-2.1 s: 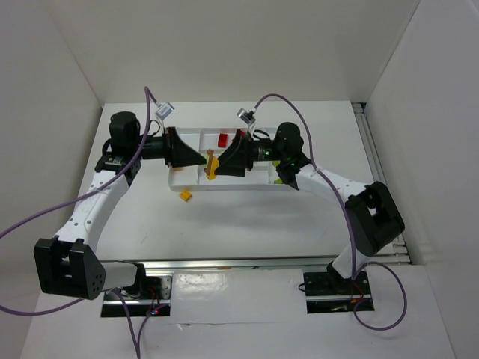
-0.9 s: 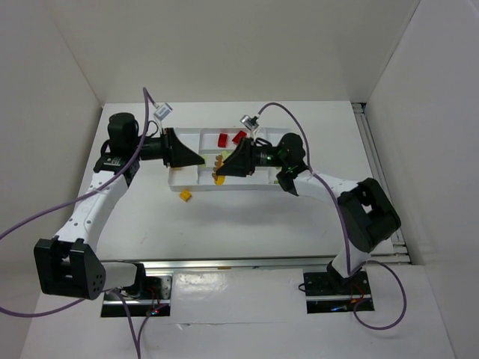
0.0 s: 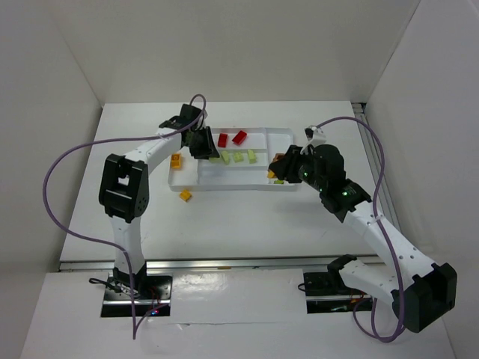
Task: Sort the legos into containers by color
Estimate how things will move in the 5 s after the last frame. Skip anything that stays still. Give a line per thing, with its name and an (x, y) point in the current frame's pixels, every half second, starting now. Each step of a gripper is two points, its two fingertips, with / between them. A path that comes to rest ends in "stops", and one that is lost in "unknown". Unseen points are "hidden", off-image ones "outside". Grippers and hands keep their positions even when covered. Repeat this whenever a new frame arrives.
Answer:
flat brown lego plate: (276, 162) (277, 166) (254, 175) (242, 182) (236, 187) (235, 186) (233, 185) (229, 181) (220, 170) (217, 164) (224, 174)
rounded yellow lego: (274, 168) (275, 173) (256, 181) (246, 188) (241, 192) (239, 190) (238, 189) (236, 184) (246, 176) (259, 167) (266, 165)
robot's left gripper: (211, 158)/(217, 157) (205, 161)/(224, 158) (215, 152)/(224, 155) (234, 171)/(235, 179) (242, 173)/(242, 179) (241, 174)/(241, 180) (238, 172)/(239, 175) (235, 169)/(235, 171) (218, 157)/(219, 159) (216, 161)/(222, 160) (220, 166)/(227, 165)
robot's right gripper: (271, 165)/(279, 165) (273, 171)/(281, 171) (251, 179)/(256, 176) (241, 188)/(241, 183) (235, 192)/(235, 187) (234, 189)/(235, 185) (233, 188)/(234, 182) (233, 187)/(234, 184) (246, 179)/(249, 176) (257, 168)/(263, 167) (262, 168)/(269, 167)

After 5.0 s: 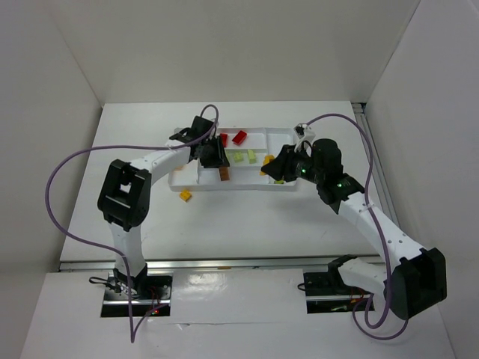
rounded yellow lego: (266, 165) (266, 166) (216, 163) (199, 161) (184, 159) hidden (184, 159) hidden hidden (184, 159) (184, 159)
small square yellow lego: (185, 195) (185, 195) (185, 195) (185, 195) (185, 195) (185, 195) (185, 195) (185, 182) (185, 167) (192, 168) (192, 168)
robot's left gripper: (220, 166)/(227, 165) (214, 166)/(234, 163) (150, 126)/(173, 115) (141, 181)/(163, 171) (161, 199)/(179, 191) (174, 204)/(190, 197) (177, 201)/(192, 194) (177, 199)/(185, 195) (177, 169)/(185, 164) (174, 161)/(195, 151) (183, 154)/(206, 151)
robot's right gripper: (262, 168)/(269, 167) (262, 169)/(268, 168) (211, 166)/(218, 164) (181, 158)/(192, 154) (213, 149)/(228, 147) (253, 145)/(271, 145) (255, 149)/(272, 148) (255, 154)/(272, 153) (257, 158)/(274, 156) (260, 156)/(284, 155) (291, 156)/(317, 162)

